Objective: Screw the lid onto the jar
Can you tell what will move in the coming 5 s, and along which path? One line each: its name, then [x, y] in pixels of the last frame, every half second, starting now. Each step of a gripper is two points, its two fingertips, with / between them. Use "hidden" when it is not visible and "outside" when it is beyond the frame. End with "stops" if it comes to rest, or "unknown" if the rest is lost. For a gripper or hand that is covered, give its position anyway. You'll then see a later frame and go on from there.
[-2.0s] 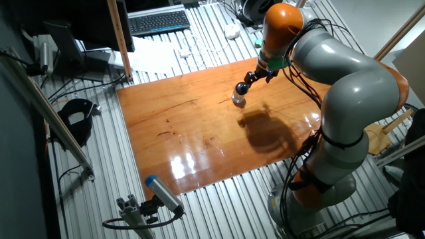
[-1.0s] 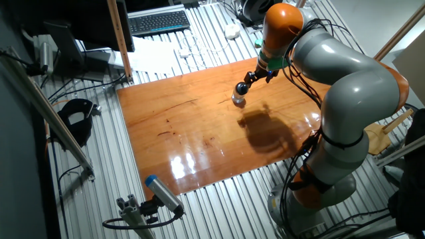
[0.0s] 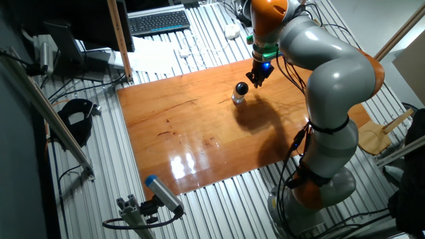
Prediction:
gripper: [254, 86]/[259, 85] [257, 86]/[257, 86] [257, 86]/[257, 86] [257, 86]/[257, 86] [257, 86]/[257, 86] [255, 83]/[255, 83] [252, 81]/[252, 81] [252, 81]/[252, 81] [253, 81]/[253, 81] [252, 81]/[252, 81] [248, 86]/[248, 86]

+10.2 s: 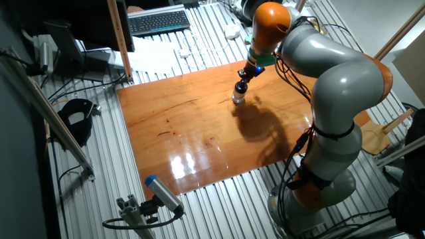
gripper: [245, 81]/[246, 80] [240, 80]/[247, 78] [237, 79]/[248, 74] [233, 81]/[247, 74] [234, 80]/[248, 72] [234, 84]/[248, 76] [234, 85]/[247, 77] [234, 87]/[246, 79] stops

